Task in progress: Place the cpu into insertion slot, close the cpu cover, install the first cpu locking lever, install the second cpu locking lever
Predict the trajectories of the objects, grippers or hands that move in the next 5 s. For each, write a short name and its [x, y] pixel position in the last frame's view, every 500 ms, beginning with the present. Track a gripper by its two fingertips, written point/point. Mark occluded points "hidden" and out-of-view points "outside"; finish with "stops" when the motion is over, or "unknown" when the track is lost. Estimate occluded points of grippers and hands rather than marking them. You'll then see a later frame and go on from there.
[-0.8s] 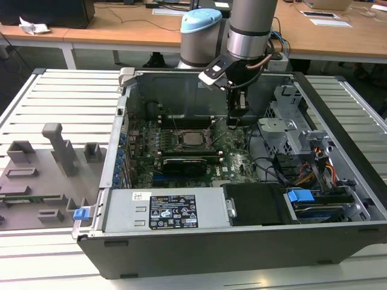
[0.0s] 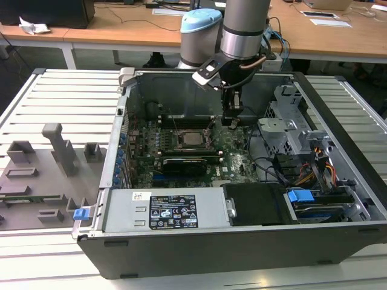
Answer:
metal CPU socket cover: [213, 130] [211, 129] [209, 129] [207, 129] [204, 131] [201, 134] [197, 137] [193, 140] stops
gripper: [226, 125]/[226, 125] [223, 125]/[223, 125] [217, 125]/[217, 125] [215, 125]/[215, 125] [214, 125]/[214, 125] [211, 126]/[211, 126] [206, 129]/[206, 129] [200, 132]/[200, 131] [193, 135]/[193, 134] [188, 137]/[188, 137] [186, 140]/[186, 139]

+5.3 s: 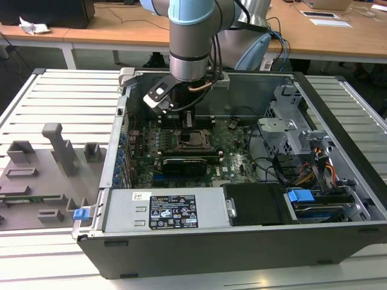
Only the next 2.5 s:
gripper: [185, 141]/[185, 140] [186, 138]/[186, 138] [189, 138]/[189, 138] [192, 138]/[192, 138] stops

